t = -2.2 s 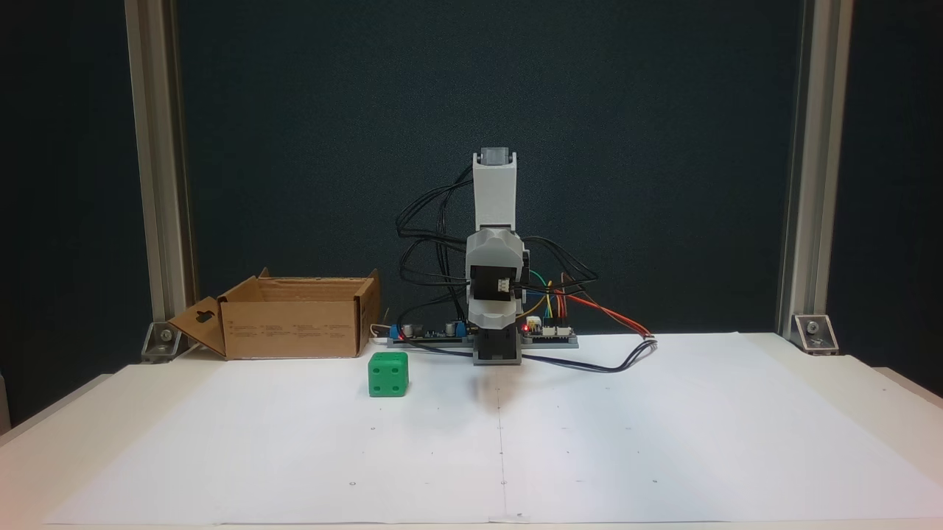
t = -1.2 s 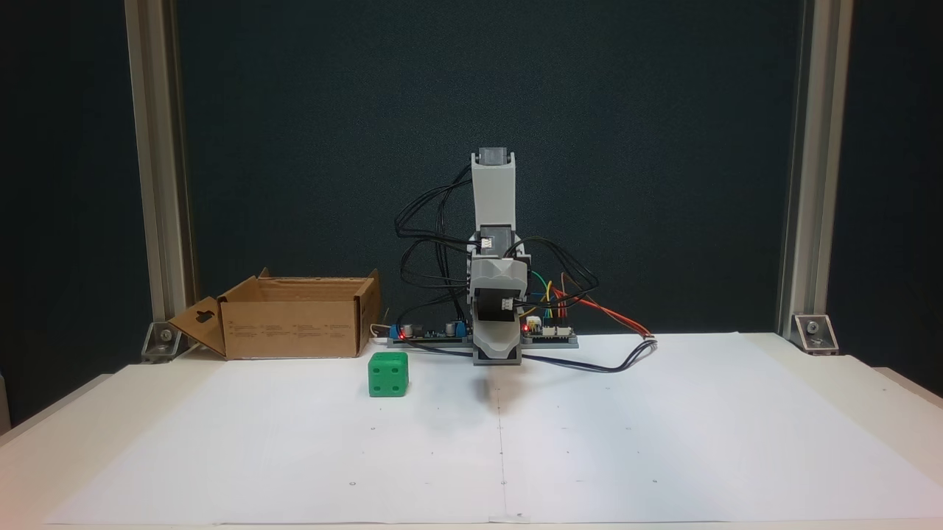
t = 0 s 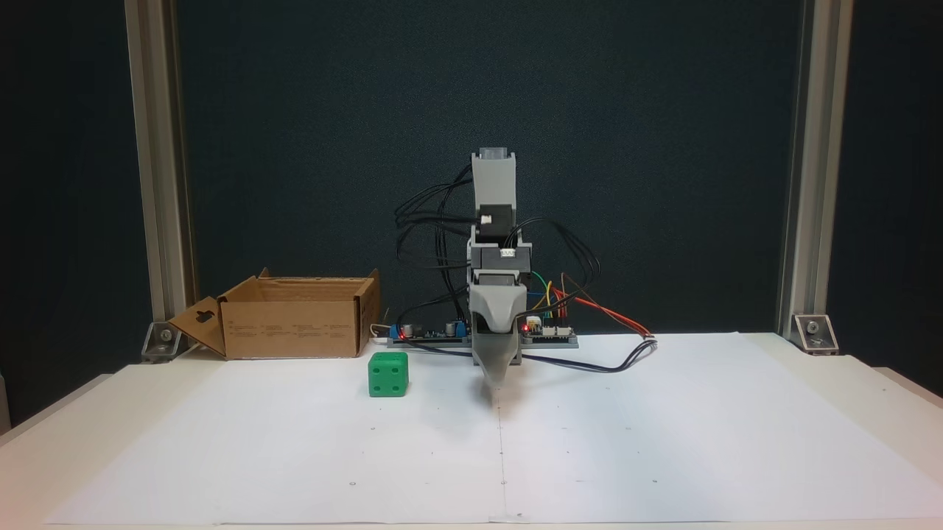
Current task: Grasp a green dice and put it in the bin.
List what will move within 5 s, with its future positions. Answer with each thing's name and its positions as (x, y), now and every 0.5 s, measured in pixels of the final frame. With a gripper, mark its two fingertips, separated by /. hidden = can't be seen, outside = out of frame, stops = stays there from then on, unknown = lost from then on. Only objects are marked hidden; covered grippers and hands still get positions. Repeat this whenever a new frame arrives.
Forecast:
robot gripper: (500, 330)/(495, 389) (476, 314)/(485, 336) (413, 271)/(442, 279) (377, 263)/(407, 264) (380, 285)/(405, 279) (387, 322)/(411, 308) (372, 329)/(398, 320) (379, 336)/(399, 325) (385, 341)/(398, 329) (376, 342)/(391, 332) (377, 345)/(390, 336)

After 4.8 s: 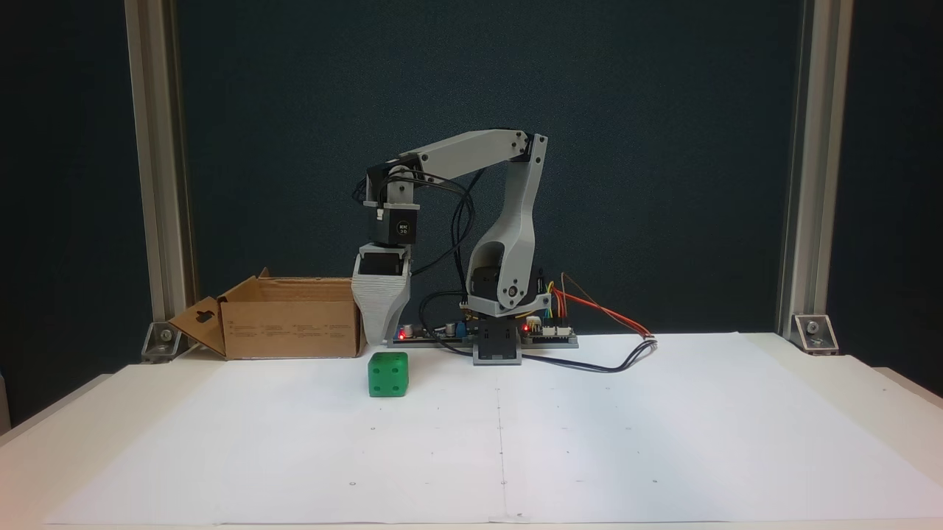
green dice: (389, 374) (389, 374) (389, 374) (389, 374) (389, 374) (389, 374) (389, 374) (389, 374) (389, 373) (389, 345) (388, 275)
robot gripper: (374, 343)/(389, 334) (380, 349)/(392, 339) (386, 370)/(395, 355) (385, 371)/(393, 356) (380, 377)/(392, 362) (379, 382)/(391, 366) (378, 386)/(390, 370) (378, 391)/(390, 373) (384, 393)/(393, 375) (385, 363)/(395, 348) (380, 290)/(400, 280)

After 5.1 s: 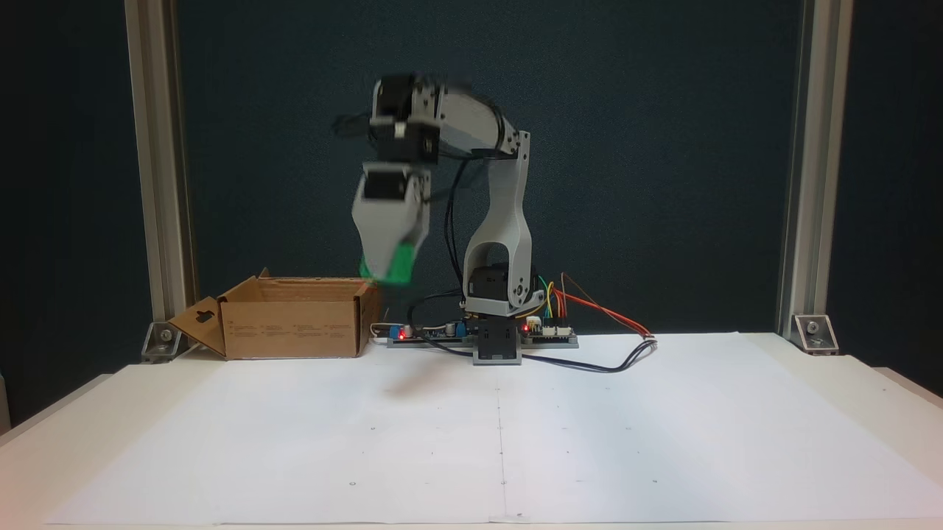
green dice: (387, 261) (283, 241) (290, 284) hidden hidden hidden hidden hidden hidden hidden hidden
robot gripper: (379, 275)/(401, 266) (256, 246)/(305, 253) (267, 287)/(312, 289) (241, 242)/(294, 261) (215, 197)/(276, 233) (362, 177)/(396, 233) (484, 197)/(484, 269) (508, 216)/(501, 306) (500, 240)/(496, 331) (497, 211)/(494, 305) (497, 218)/(494, 306)

